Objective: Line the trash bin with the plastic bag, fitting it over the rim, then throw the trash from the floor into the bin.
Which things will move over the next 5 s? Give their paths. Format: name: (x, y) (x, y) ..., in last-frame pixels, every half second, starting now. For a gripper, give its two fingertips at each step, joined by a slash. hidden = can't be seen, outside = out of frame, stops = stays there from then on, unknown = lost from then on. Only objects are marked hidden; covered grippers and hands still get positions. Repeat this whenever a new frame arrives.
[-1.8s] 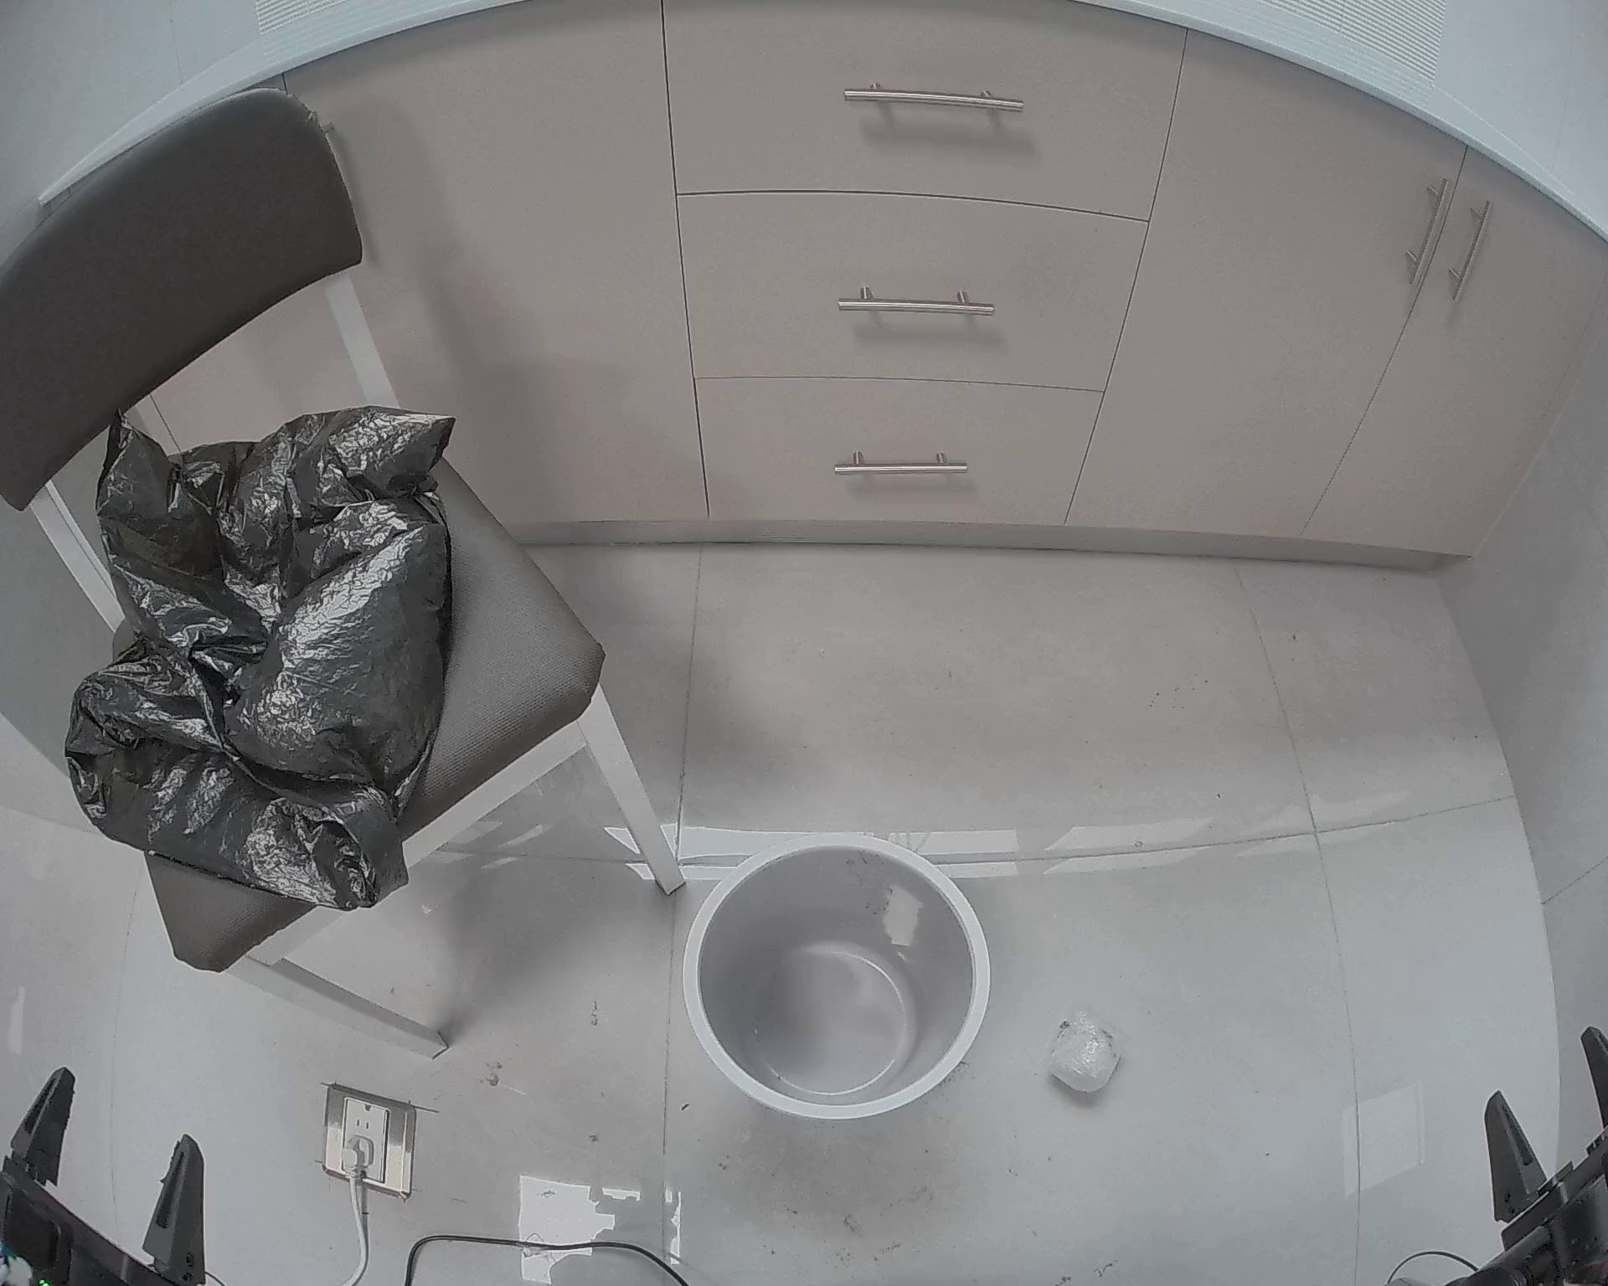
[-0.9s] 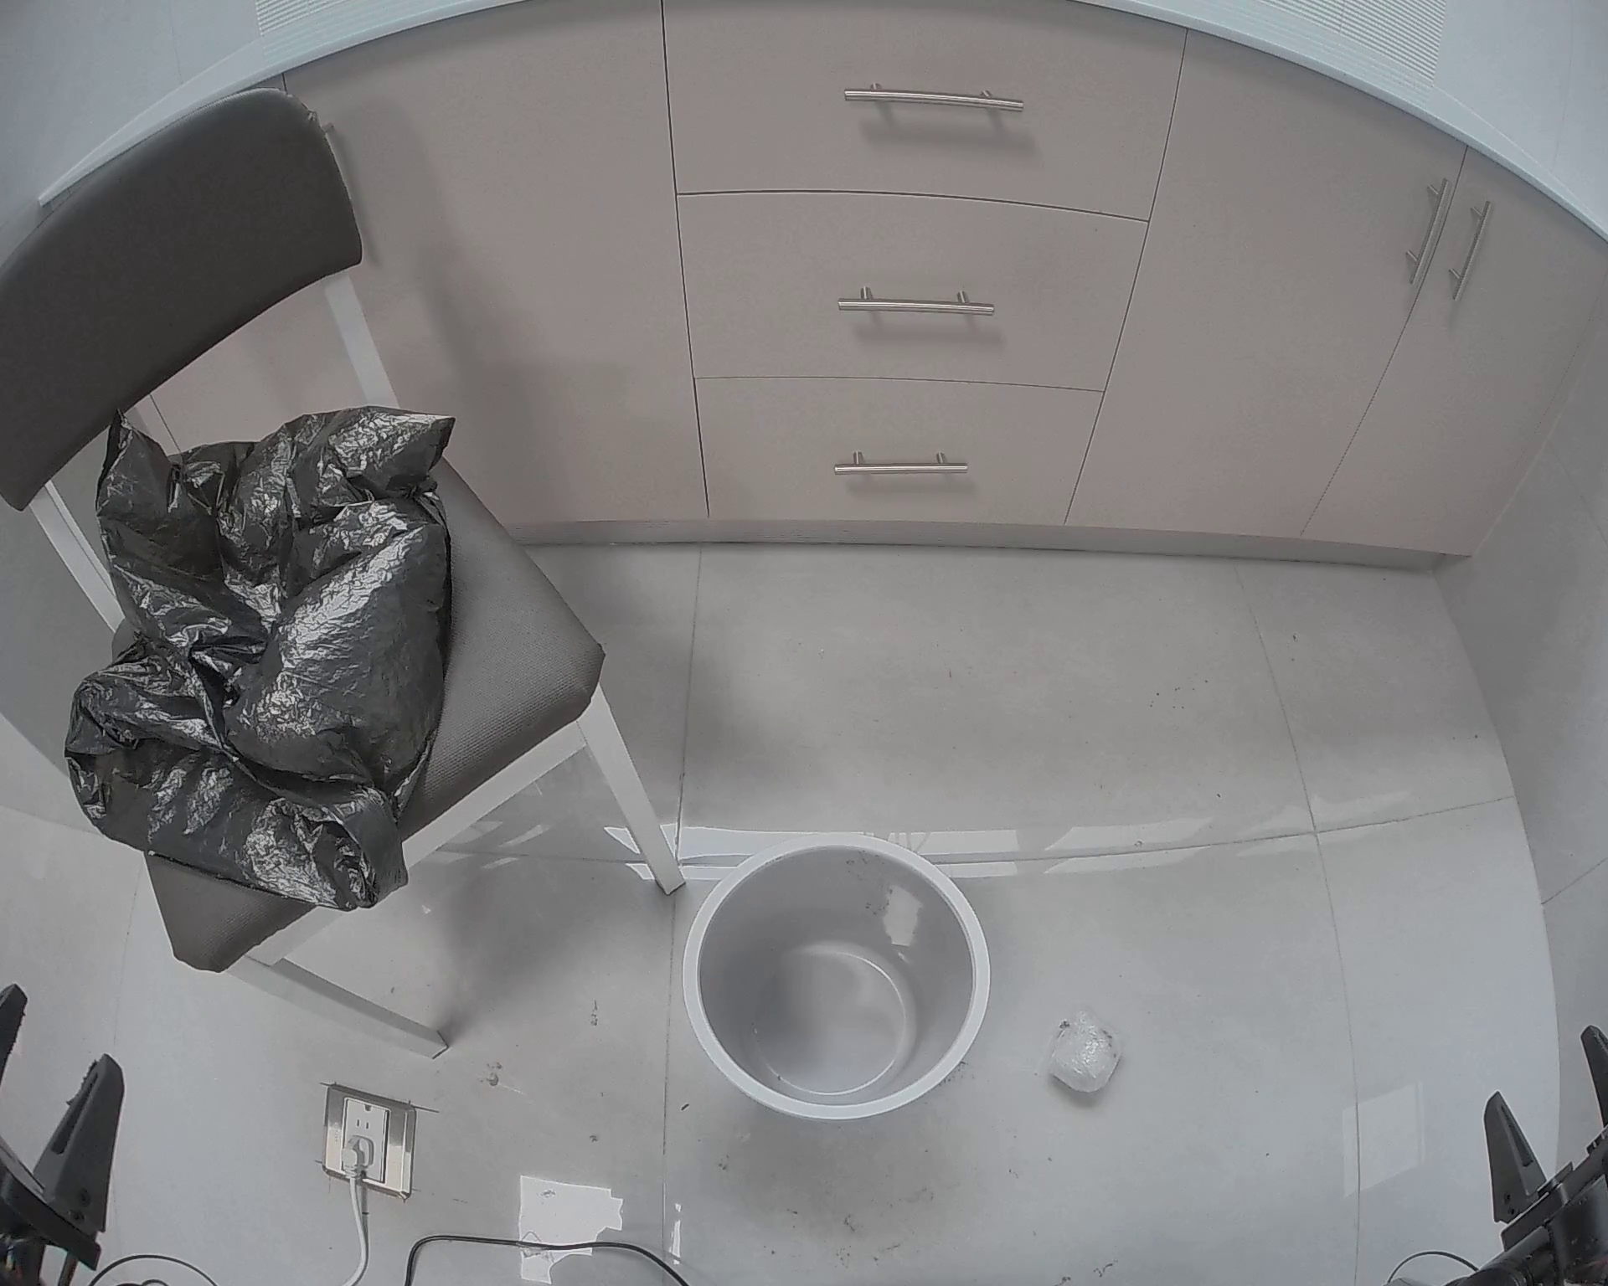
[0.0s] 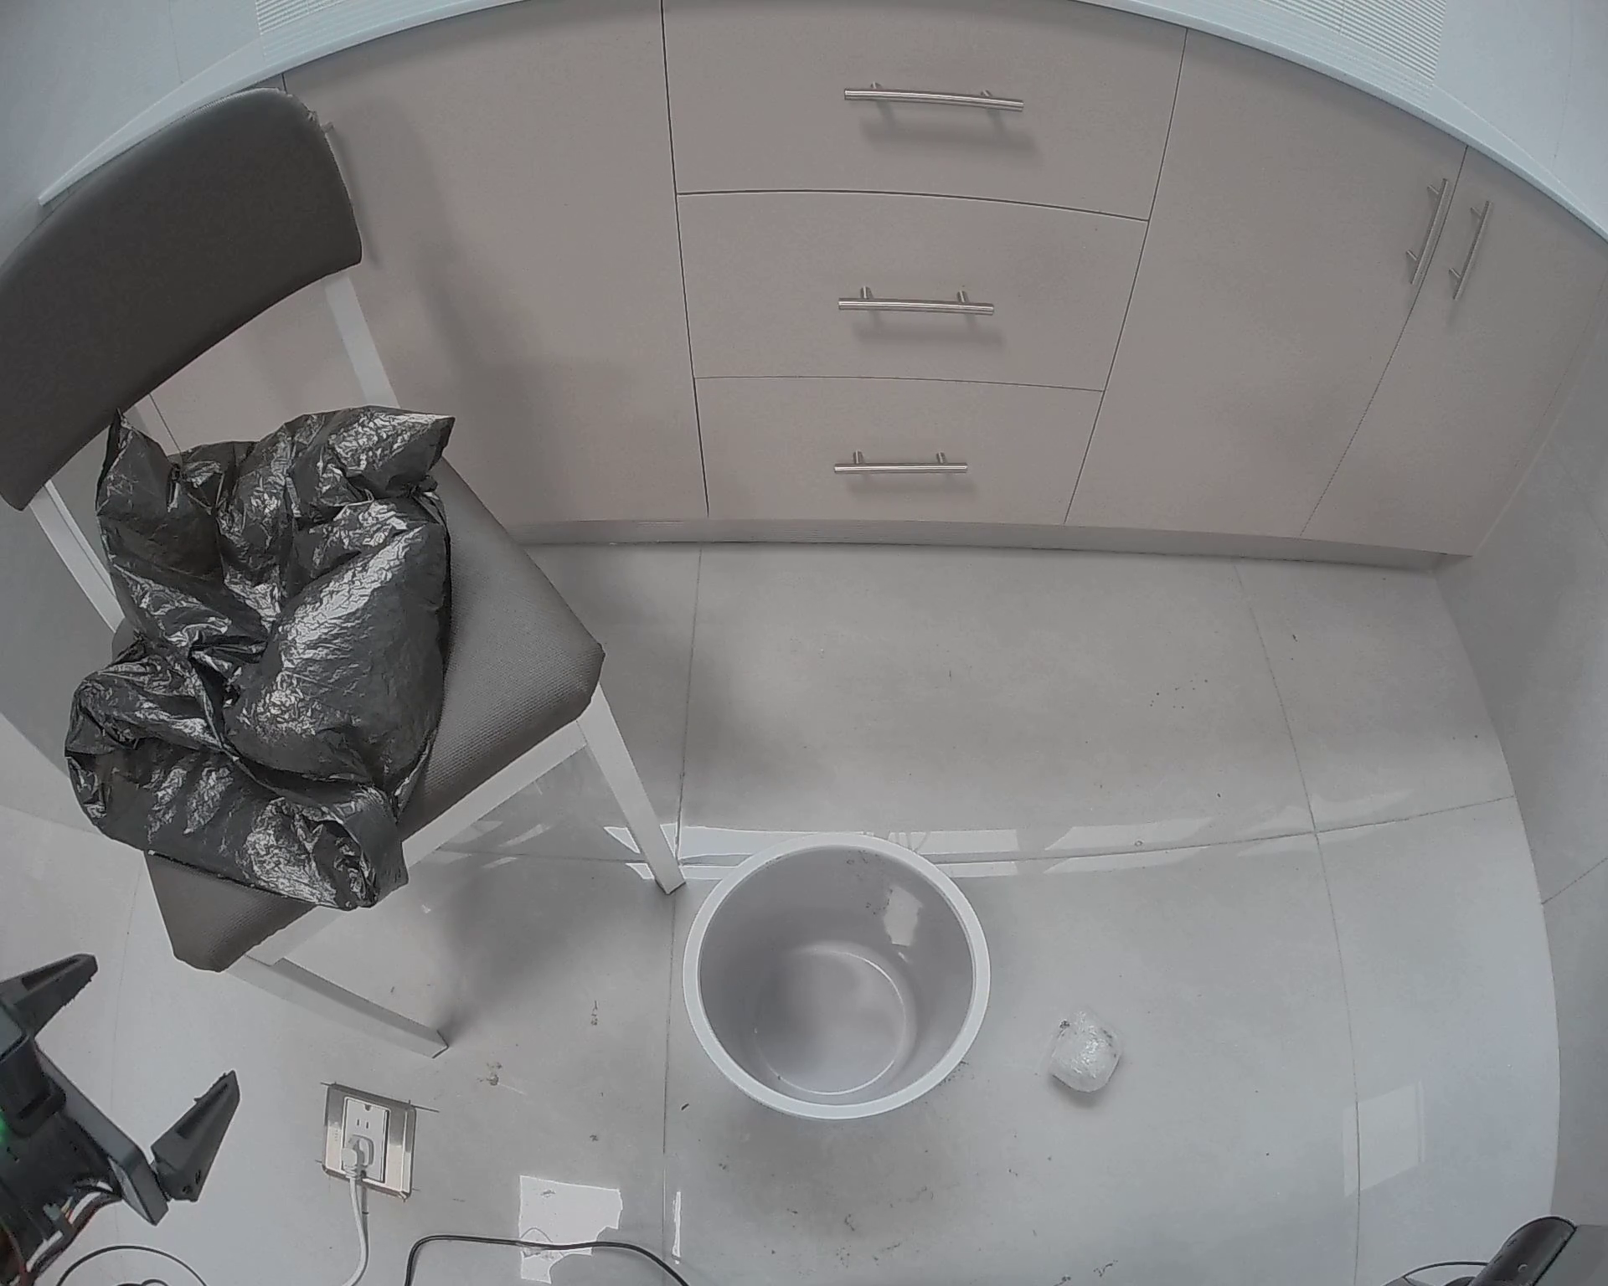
black plastic bag: (266, 653) (266, 653) (266, 653) (266, 651) (268, 638) (271, 631) (275, 624) (292, 611) (419, 581) (572, 547) (666, 566)
robot's left gripper: (94, 965)/(228, 1077) (179, 794)/(281, 954) (225, 787)/(312, 933) (262, 728)/(348, 856) (284, 687)/(369, 807) (293, 666)/(383, 786) (329, 686)/(391, 769) (411, 710)/(416, 713) (440, 557)/(443, 553) (629, 411)/(628, 399) (744, 340)/(746, 328)
robot's right gripper: outside (1361, 608)/(1429, 625) (1314, 643)/(1391, 658) (1306, 651)/(1384, 666) (1303, 655)/(1382, 669) (1298, 660)/(1377, 673) (1296, 664)/(1376, 677) (1302, 657)/(1382, 673) (1294, 668)/(1376, 683) (1251, 720)/(1339, 722) (1176, 808)/(1272, 786)

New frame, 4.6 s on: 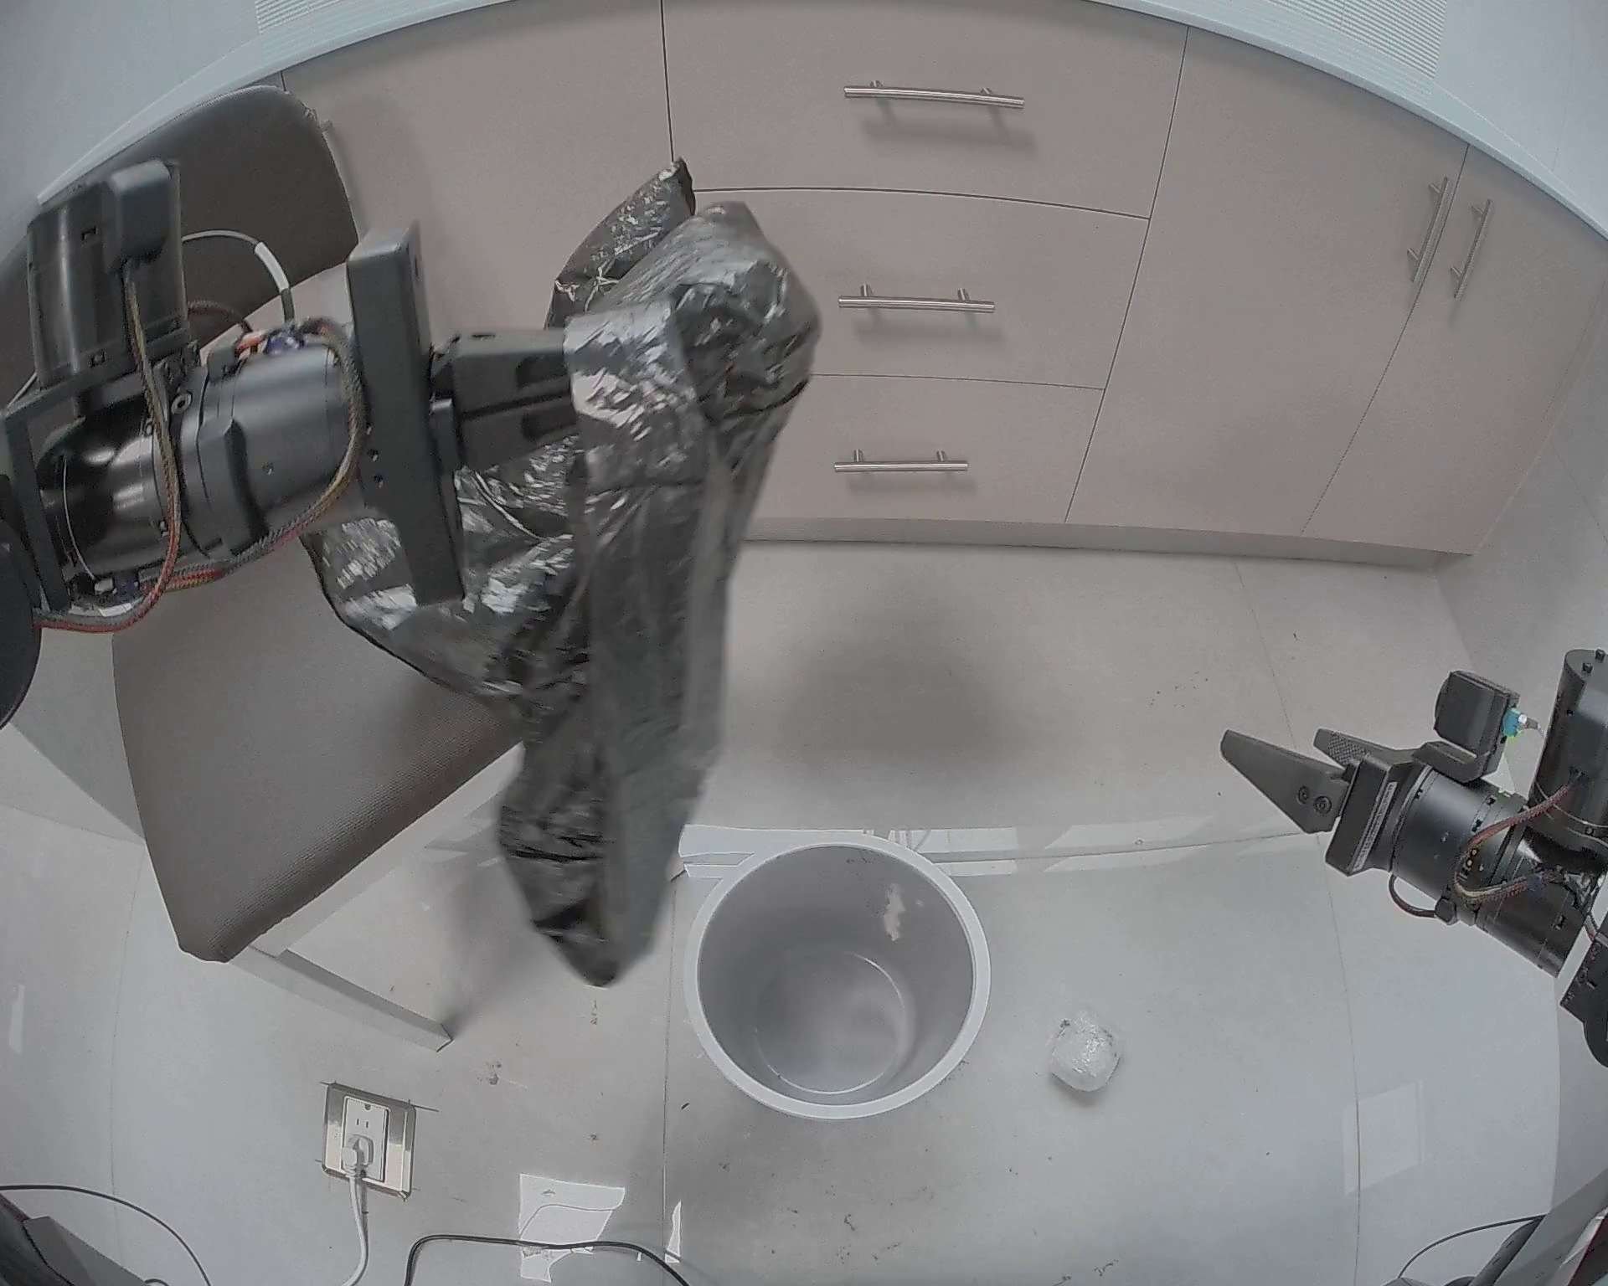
black plastic bag: (603, 540) (682, 572) (761, 605) (822, 634) (817, 626) (823, 623) (834, 633) (874, 681) (935, 749) (940, 834) (899, 912)
robot's left gripper: (683, 365)/(683, 352) (778, 349)/(781, 338) (827, 352)/(833, 342) (831, 367)/(837, 357) (833, 372)/(839, 362) (838, 380)/(843, 370) (843, 386)/(849, 376) (860, 457)/(866, 447) (862, 575)/(868, 566) (873, 774)/(879, 767) (804, 826)/(808, 820)
robot's right gripper: (1236, 736)/(1325, 735) (1156, 830)/(1254, 799) (1001, 988)/(1125, 904) (857, 915)/(1009, 858) (859, 859)/(1012, 833) (902, 853)/(1052, 836) (998, 851)/(1004, 850) (992, 910)/(998, 907) (1078, 903)/(1083, 900) (1049, 1015)/(1054, 1012) (990, 1036)/(994, 1034)

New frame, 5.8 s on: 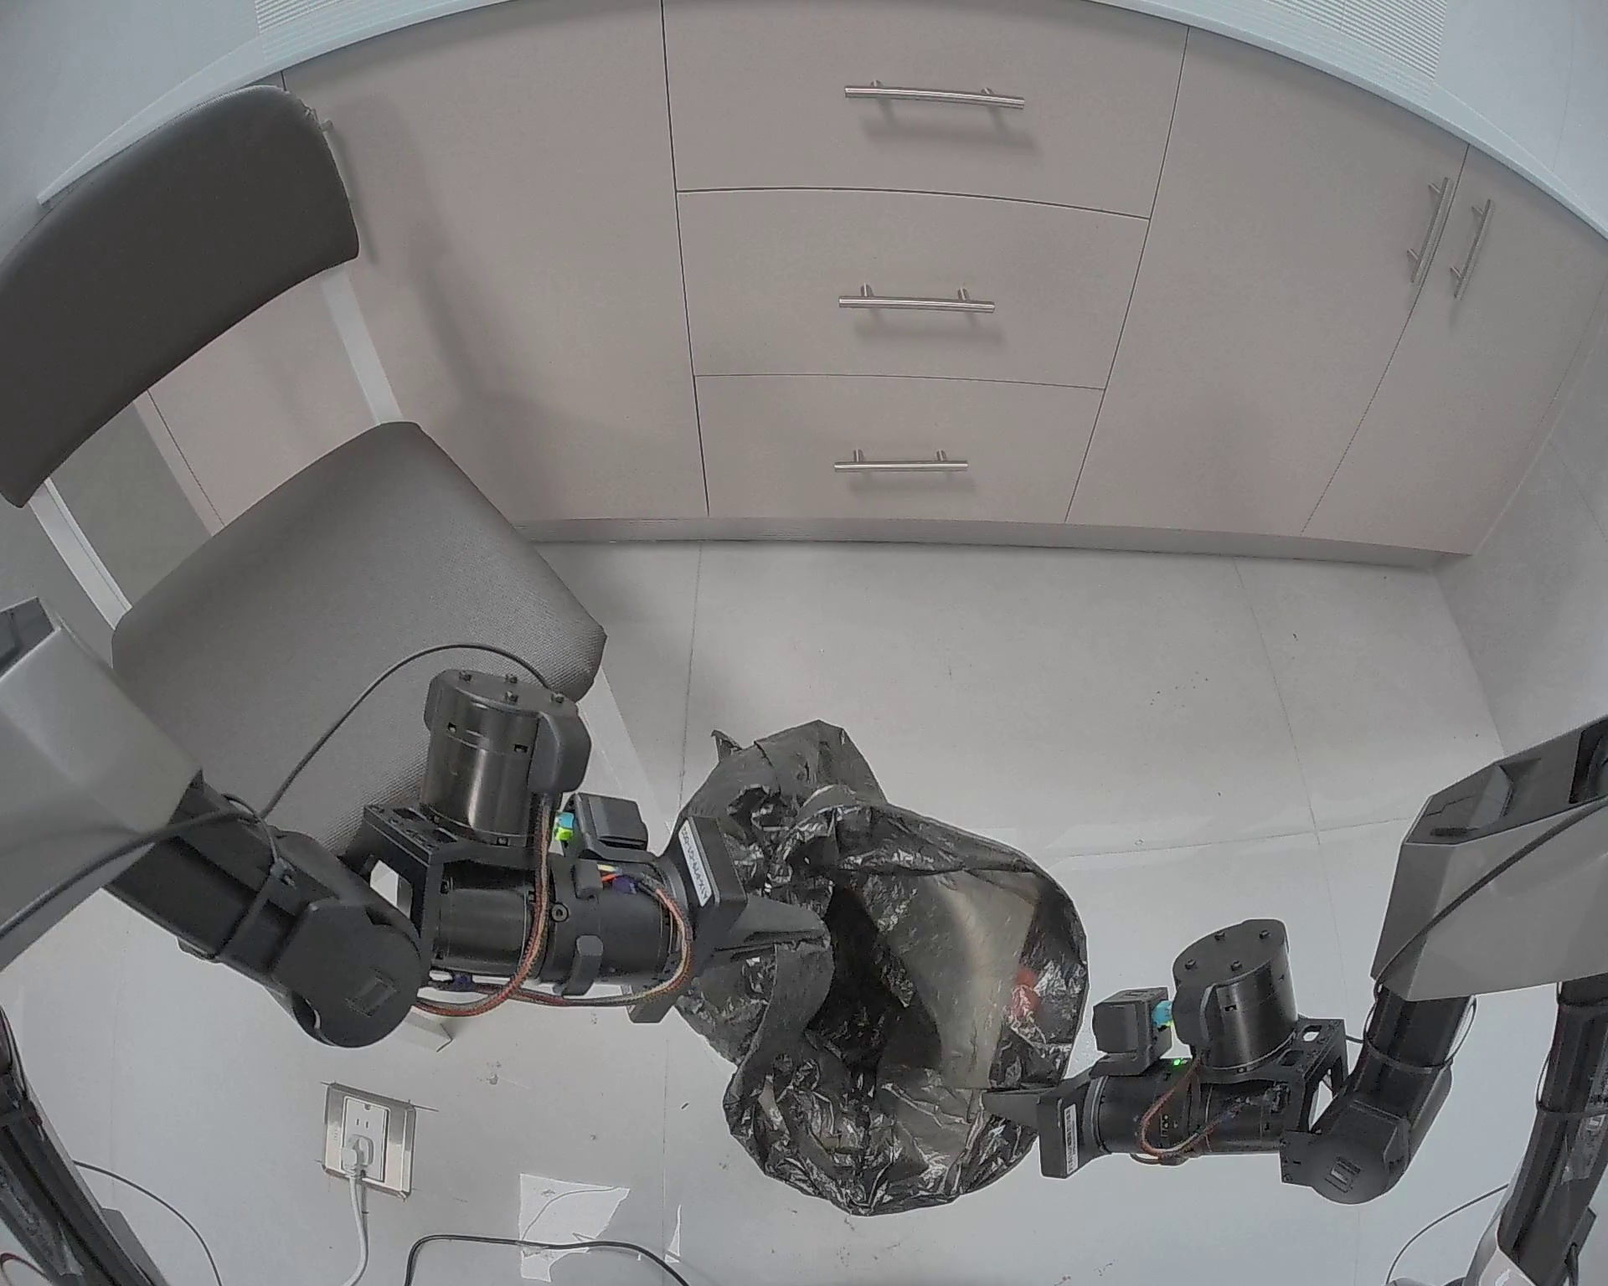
black plastic bag: (879, 975) (864, 959) (854, 962) (844, 964) (842, 964) (842, 964) (842, 964) (843, 964) (844, 971) (854, 987) (863, 1002)
robot's left gripper: (813, 930)/(817, 926) (801, 940)/(805, 936) (778, 949)/(782, 944) (768, 954)/(772, 950) (763, 946)/(767, 943) (764, 934)/(768, 931) (768, 943)/(772, 940) (778, 954)/(782, 951) stops
robot's right gripper: (991, 1095)/(995, 1092) (986, 1059)/(990, 1057) (987, 1063)/(1004, 1055) (964, 1052)/(1065, 1000) (892, 929)/(1000, 872) (873, 897)/(987, 833) (874, 764)/(1000, 718) (792, 667)/(908, 640) (775, 745)/(881, 716) (826, 836)/(931, 799) (842, 914)/(946, 870)

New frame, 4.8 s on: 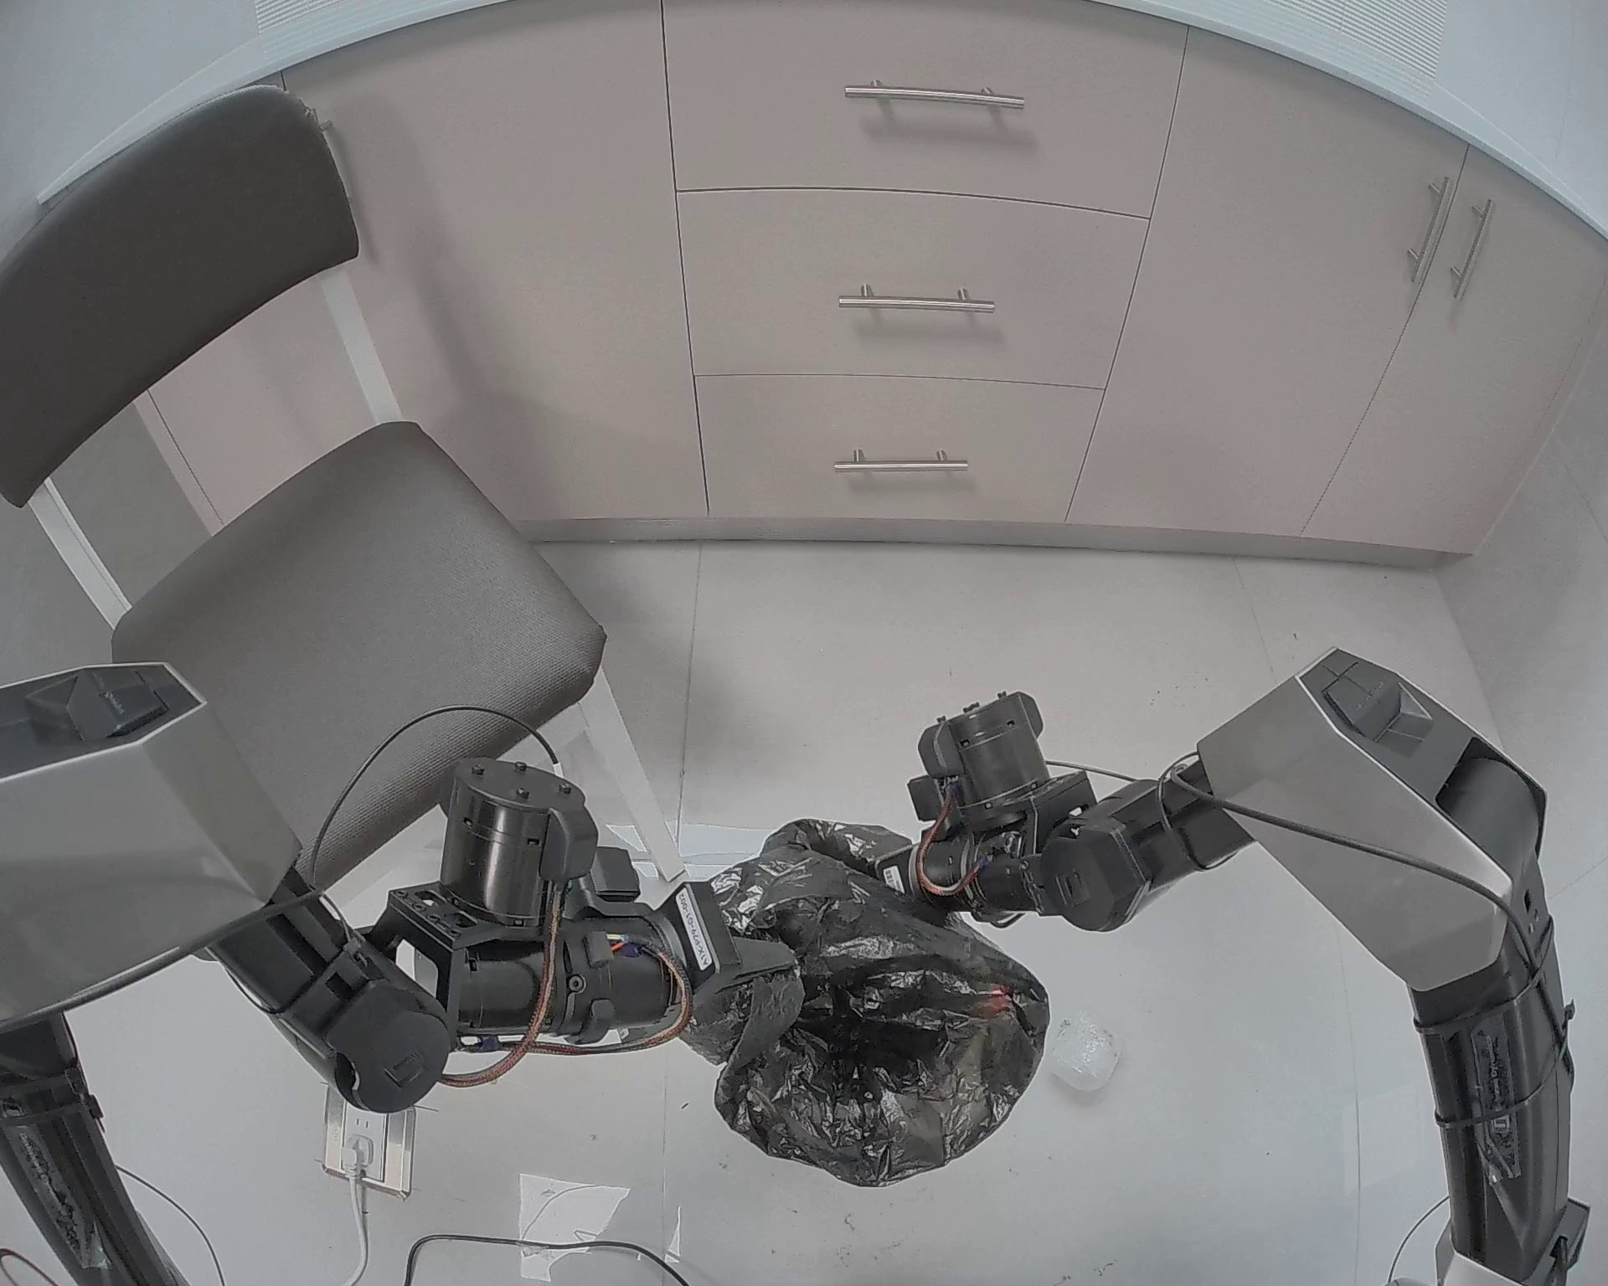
robot's left gripper: (784, 961)/(788, 957) (784, 961)/(788, 957) (784, 962)/(788, 958) (783, 959)/(787, 955) (779, 954)/(783, 951) (780, 955)/(784, 952) (779, 957)/(783, 954) (762, 952)/(767, 951) (703, 929)/(707, 929) (685, 904)/(689, 905) (680, 900)/(685, 901)
robot's right gripper: (843, 890)/(947, 849) (845, 898)/(949, 856) (857, 850)/(966, 816) (909, 907)/(1022, 872) (936, 1020)/(1049, 962) (925, 973)/(1036, 924) (921, 907)/(1033, 857) (963, 878)/(968, 875) (946, 861)/(951, 859) (932, 829)/(937, 827) (935, 840)/(939, 839)

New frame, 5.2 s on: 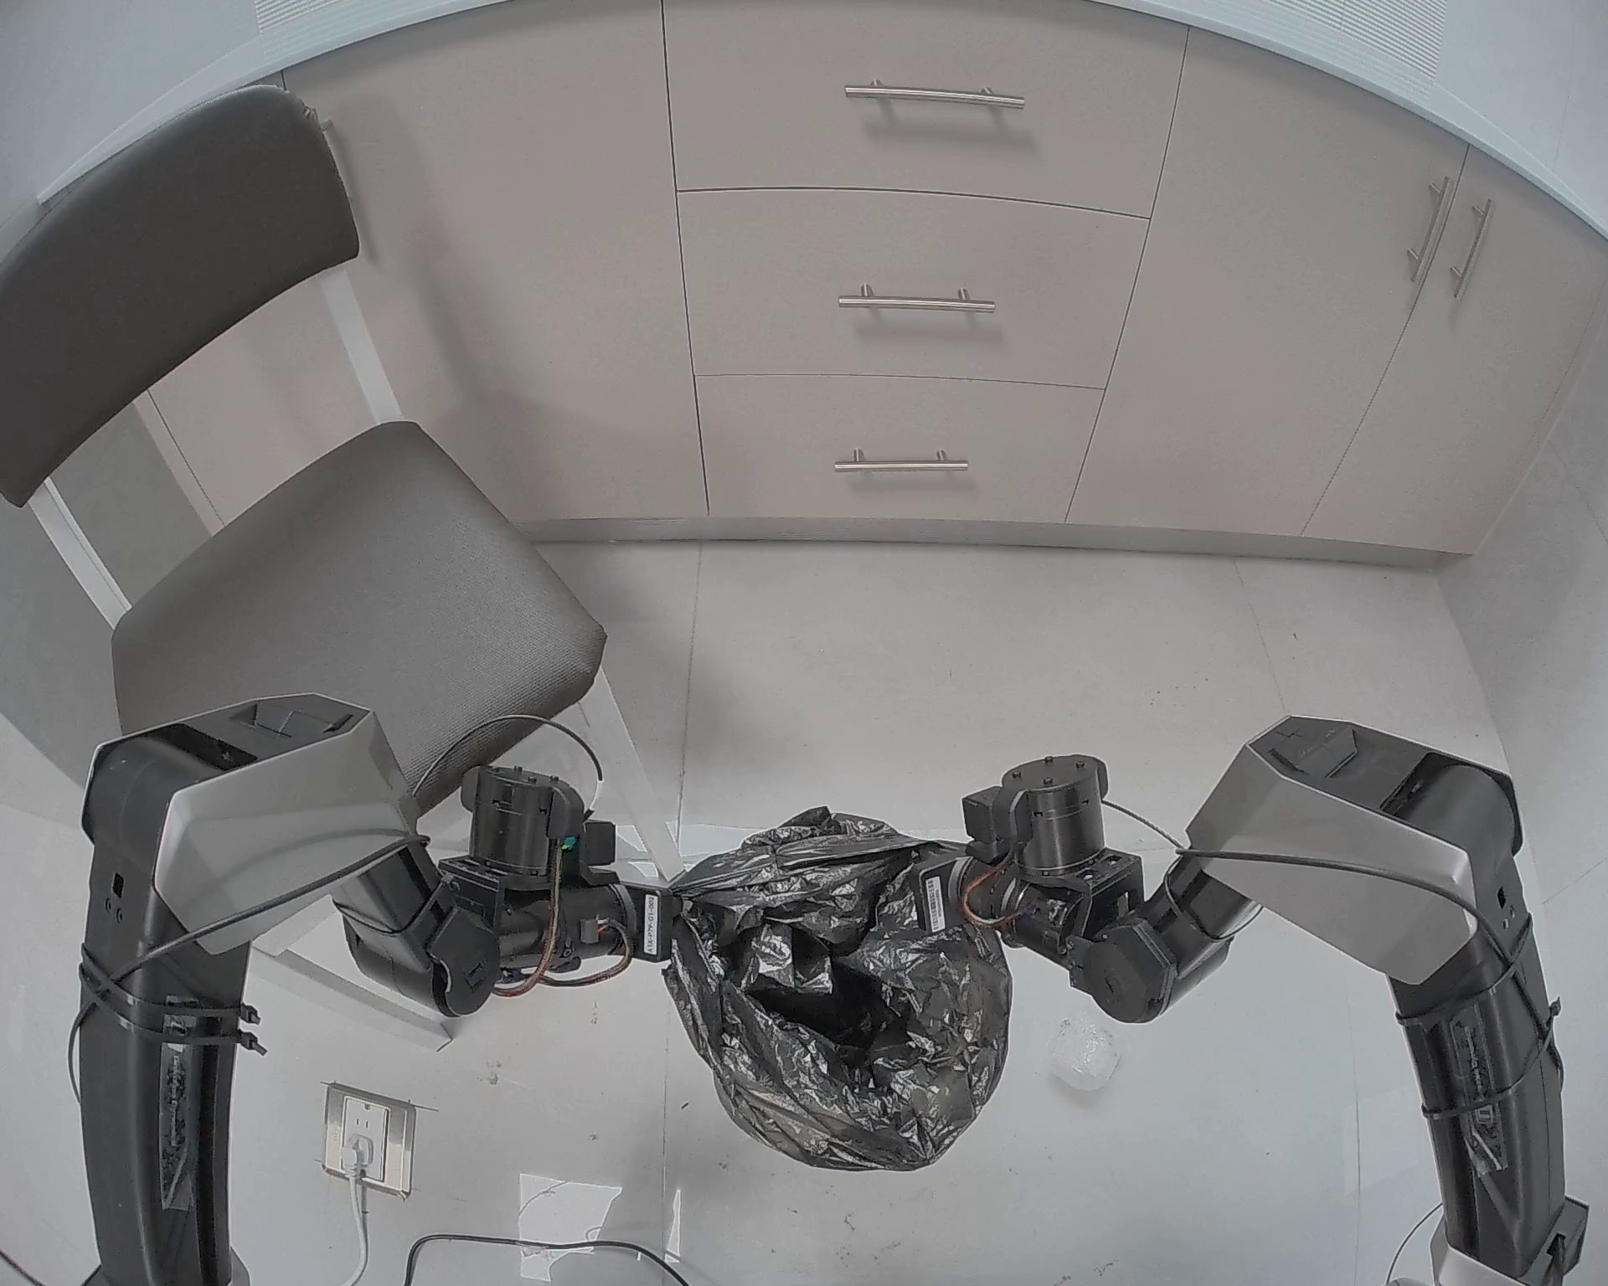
gray trash bin: hidden hidden hidden (837, 977) (830, 995) (827, 1011) stops
robot's left gripper: (675, 903)/(679, 904) (678, 895)/(682, 895) (682, 860)/(686, 860) (671, 879)/(675, 879) (655, 901)/(682, 904) (631, 889)/(731, 896) (648, 922)/(757, 931) (636, 977)/(755, 1007) (696, 1008)/(821, 1048) (675, 1018)/(795, 1062) (627, 1050)/(749, 1094)
robot's right gripper: (932, 846)/(936, 844) (932, 840)/(936, 838) (909, 815)/(914, 813) (913, 824)/(917, 823) (898, 840)/(943, 824) (902, 881)/(1002, 840) (939, 994)/(1040, 935) (935, 950)/(1040, 912) (976, 1052)/(1076, 1020) stops

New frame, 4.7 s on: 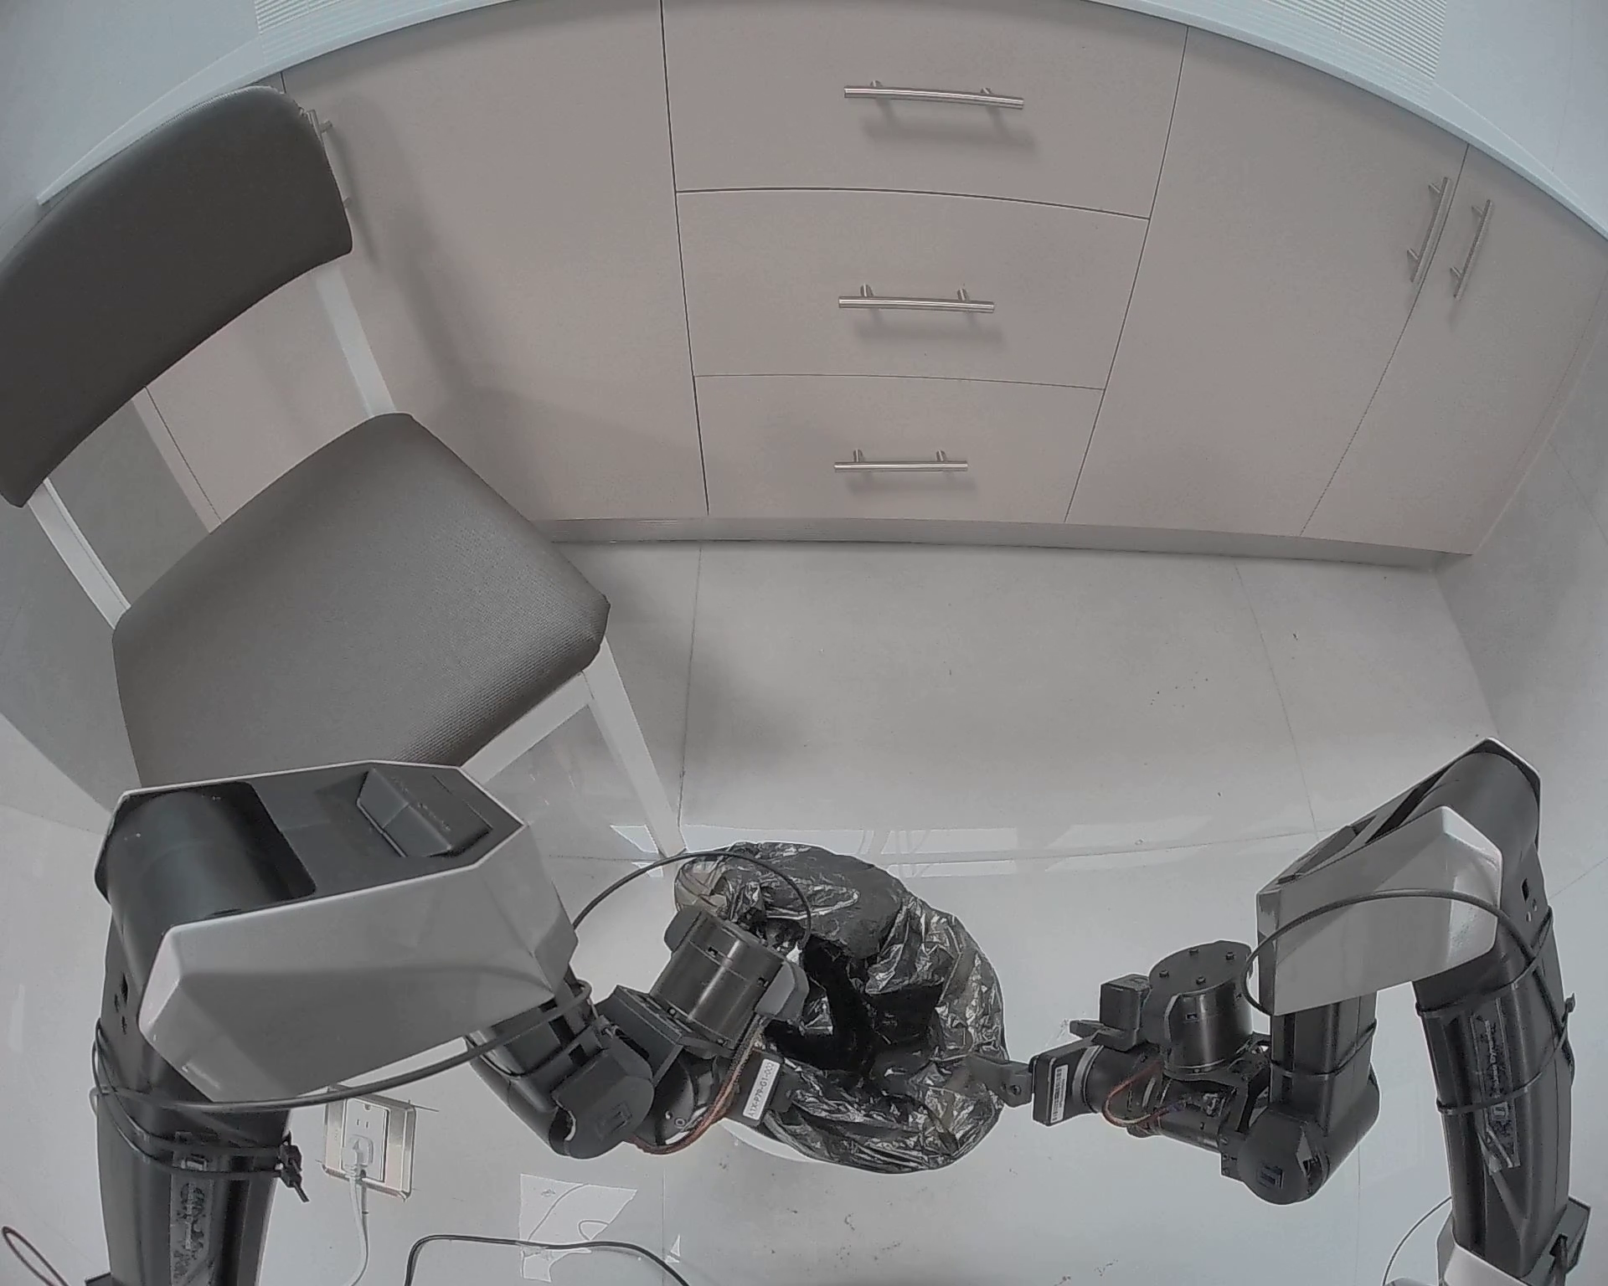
black plastic bag: (842, 1007) (836, 1014) (835, 1022) (834, 1029) (834, 1032) (834, 1032) (834, 1032) (834, 1030) (833, 1009) (829, 974) (815, 942)
gray trash bin: (832, 1012) (832, 1013) (832, 1018) (832, 1023) (832, 1025) (832, 1025) (832, 1025) (832, 1025) (831, 1008) (827, 976) (815, 947)
robot's left gripper: (656, 1028)/(777, 1072) (611, 1048)/(735, 1090) (582, 1074)/(707, 1115) (597, 1106)/(719, 1152) (603, 1109)/(722, 1156) (622, 1121)/(744, 1169) (650, 1062)/(781, 1100) (645, 1021)/(775, 1050) (639, 1031)/(766, 1059) (638, 1040)/(764, 1068) (641, 1019)/(767, 1042)
robot's right gripper: (978, 1056)/(1077, 1026) (979, 1058)/(1078, 1028) (979, 1058)/(1078, 1028) (978, 1063)/(1077, 1033) (976, 1063)/(1074, 1033) (964, 1030)/(1063, 1002) (919, 976)/(1021, 943) (868, 924)/(971, 892) (894, 905)/(1000, 878) (932, 882)/(1041, 861) (956, 900)/(1066, 877)

